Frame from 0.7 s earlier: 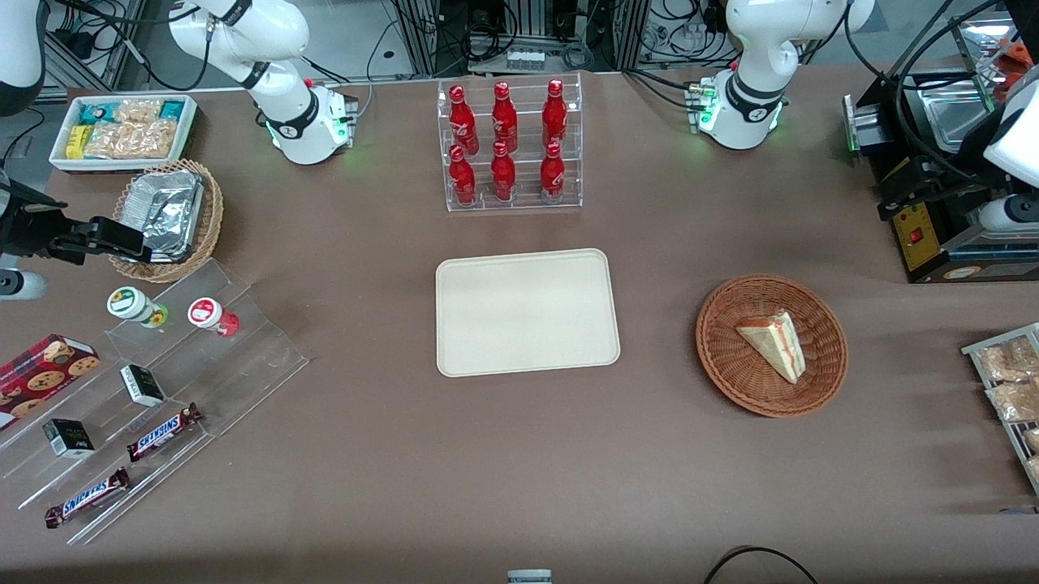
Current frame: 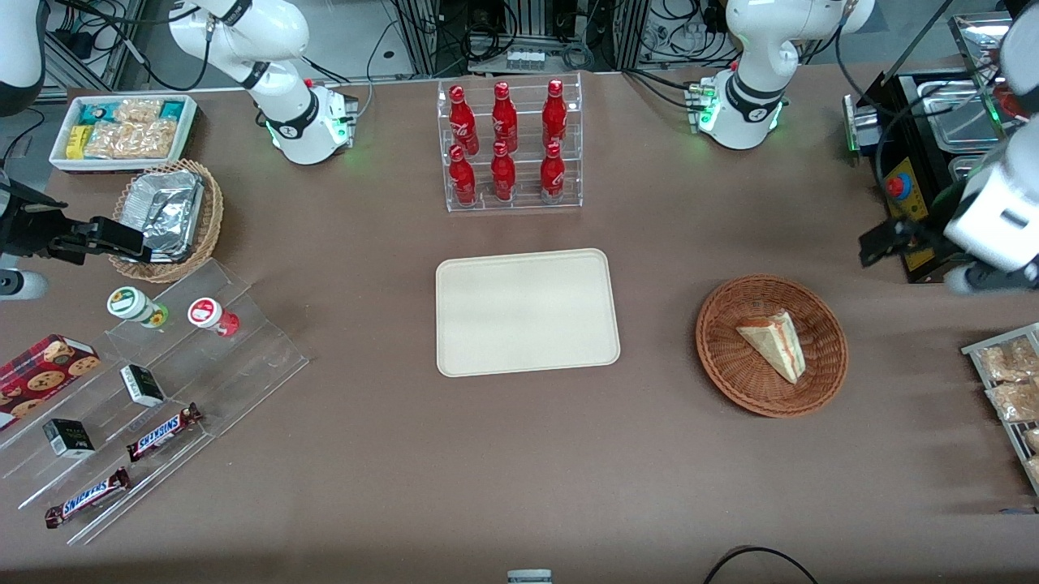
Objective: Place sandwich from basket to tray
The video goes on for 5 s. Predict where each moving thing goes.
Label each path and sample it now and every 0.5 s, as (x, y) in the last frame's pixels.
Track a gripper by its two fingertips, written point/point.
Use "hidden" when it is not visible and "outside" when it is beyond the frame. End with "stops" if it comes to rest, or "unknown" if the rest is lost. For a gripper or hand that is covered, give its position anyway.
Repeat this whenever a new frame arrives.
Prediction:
triangular sandwich: (776, 344) (776, 344) (776, 344) (776, 344) (776, 344) (776, 344) (778, 344) (752, 328) (671, 317) (587, 312) (547, 313)
gripper: (864, 264)/(930, 258) (820, 313)/(872, 297) (790, 339)/(827, 313) (771, 340)/(803, 312) (767, 343)/(797, 316) (763, 343)/(790, 319) (770, 340)/(780, 330) (763, 311)/(770, 307) (660, 289)/(669, 286) (572, 282)/(580, 282) (546, 295)/(553, 294)

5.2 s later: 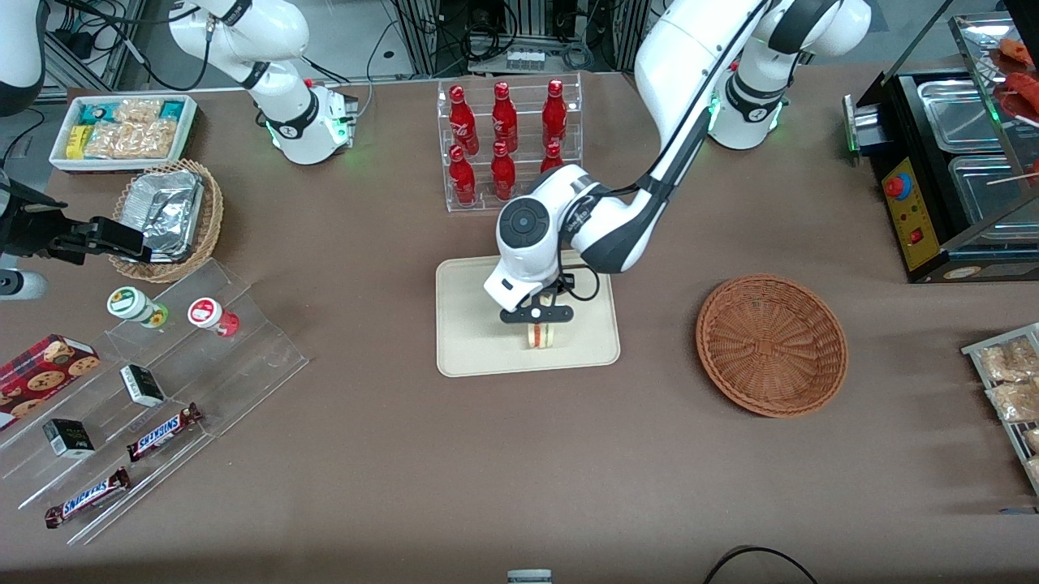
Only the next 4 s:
gripper: (539, 297)/(546, 297) (528, 296)/(535, 295) (518, 298)/(542, 296) (525, 296)/(572, 287) (606, 284)/(659, 266) (696, 267)/(756, 253) (817, 225)/(886, 218) (869, 184)/(943, 186) (866, 189)/(939, 193)

